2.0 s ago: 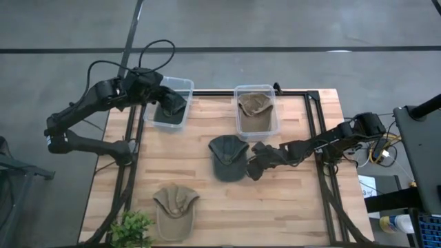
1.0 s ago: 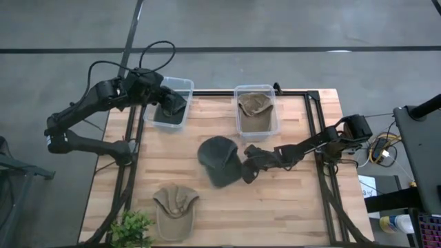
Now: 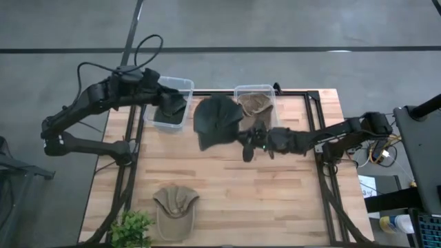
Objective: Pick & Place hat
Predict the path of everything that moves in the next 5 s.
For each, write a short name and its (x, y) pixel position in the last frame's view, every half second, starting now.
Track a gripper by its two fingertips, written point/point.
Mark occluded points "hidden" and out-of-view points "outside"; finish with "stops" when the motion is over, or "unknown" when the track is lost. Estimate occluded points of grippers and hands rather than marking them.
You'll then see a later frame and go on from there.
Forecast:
dark green cap: (218, 121) (229, 87) (219, 78) (211, 74) (210, 74) (203, 74) (181, 76) (166, 82) (169, 91) (174, 99) (176, 103)
robot's left gripper: (178, 90)/(182, 94) (182, 93)/(185, 99) (191, 91)/(195, 98) (188, 89)/(193, 95) (188, 90)/(190, 93) (187, 93)/(187, 93) (163, 93)/(163, 93) (152, 98)/(153, 98) (156, 101)/(156, 101) (163, 108)/(164, 108) (162, 107)/(166, 109)
robot's right gripper: (231, 133)/(231, 133) (238, 102)/(239, 102) (229, 94)/(229, 94) (226, 92)/(226, 92) (225, 92)/(225, 92) (223, 95)/(224, 95) (224, 109)/(228, 102) (225, 129)/(229, 120) (227, 138)/(230, 129) (228, 140)/(231, 132) (229, 142)/(232, 133)

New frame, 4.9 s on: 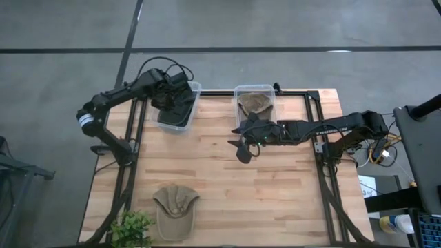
robot's left gripper: (163, 108)/(165, 109) (159, 104)/(165, 107) (155, 105)/(161, 107) (159, 107)/(165, 110) (170, 133)/(175, 136) (173, 144)/(177, 147) (176, 145)/(181, 149) (176, 145)/(181, 148) (176, 146)/(181, 150) stops
robot's right gripper: (228, 142)/(232, 133) (229, 145)/(232, 136) (229, 151)/(232, 141) (231, 165)/(232, 156) (229, 170)/(231, 160) (226, 184)/(227, 174) (223, 186)/(224, 177) (223, 186)/(224, 177) (223, 187)/(224, 178) (223, 188)/(224, 179) (223, 196)/(226, 188)

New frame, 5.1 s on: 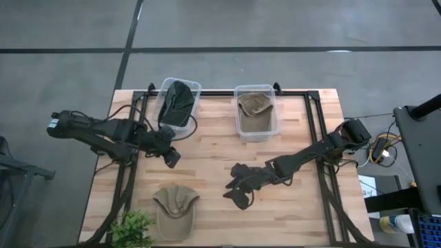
robot's left gripper: (175, 151)/(179, 155) (174, 163)/(177, 167) (173, 166)/(176, 171) (173, 165)/(176, 170) (171, 168)/(175, 172) (167, 176)/(172, 180) (162, 191)/(168, 193) (161, 214)/(167, 215) (152, 213)/(159, 214) (154, 212)/(161, 213) (155, 216)/(162, 218)
robot's right gripper: (224, 197)/(226, 189) (224, 201)/(225, 193) (214, 212)/(215, 204) (198, 224)/(200, 218) (201, 225)/(203, 218) (209, 224)/(209, 215) (219, 213)/(218, 204) (223, 210)/(222, 201) stops

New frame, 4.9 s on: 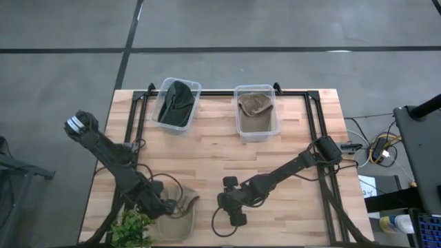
tan cap: (176, 211) (176, 211) (182, 208) (194, 190) (203, 177) (205, 171) (202, 157) (200, 152) (201, 152) (200, 150) (198, 148)
robot's left gripper: (155, 215)/(161, 216) (157, 218)/(161, 219) (168, 211)/(168, 211) (179, 197)/(179, 197) (188, 185)/(188, 185) (191, 179)/(192, 180) (189, 166)/(189, 166) (189, 161)/(189, 161) (190, 161)/(190, 161) (190, 161)/(190, 162) (189, 160)/(192, 165)
robot's right gripper: (224, 210)/(223, 201) (224, 210)/(223, 201) (228, 208)/(227, 199) (228, 203)/(227, 193) (225, 196)/(225, 186) (229, 196)/(230, 185) (231, 186)/(235, 176) (225, 183)/(230, 173) (223, 174)/(228, 166) (223, 169)/(224, 168) (227, 158)/(227, 157)

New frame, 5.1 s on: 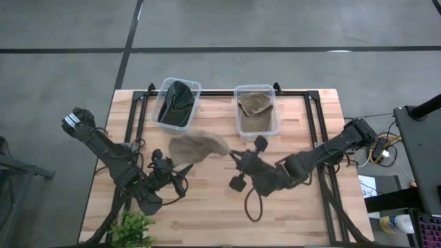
tan cap: (198, 147) (230, 108) (253, 84) (254, 94) (251, 103) (249, 106) stops
robot's left gripper: (188, 158)/(192, 164) (187, 156)/(192, 163) (187, 156)/(192, 163) (187, 156)/(192, 163) (187, 156)/(192, 163) (188, 157)/(192, 164) (188, 159)/(193, 166) (190, 162)/(191, 165) (199, 166)/(199, 166) (176, 157)/(176, 157) (166, 161)/(166, 161)
robot's right gripper: (229, 152)/(229, 152) (250, 117)/(250, 117) (274, 94)/(274, 94) (269, 102)/(269, 102) (265, 111)/(266, 111) (260, 113)/(269, 110) (262, 113)/(273, 109) (267, 126)/(268, 125) (253, 148)/(253, 148) (272, 158)/(272, 158) (278, 165)/(278, 165)

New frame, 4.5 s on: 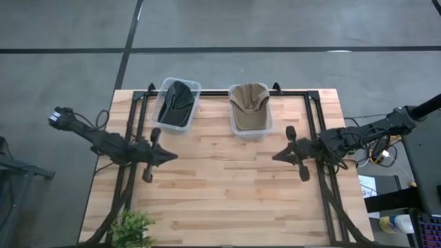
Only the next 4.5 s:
robot's left gripper: (176, 157)/(176, 157) (166, 161)/(166, 161) (161, 160)/(161, 160) (163, 160)/(163, 160) (167, 159)/(167, 159) (170, 155)/(170, 155) stops
robot's right gripper: (272, 158)/(272, 158) (278, 165)/(278, 165) (281, 166)/(281, 166) (285, 162)/(285, 162) stops

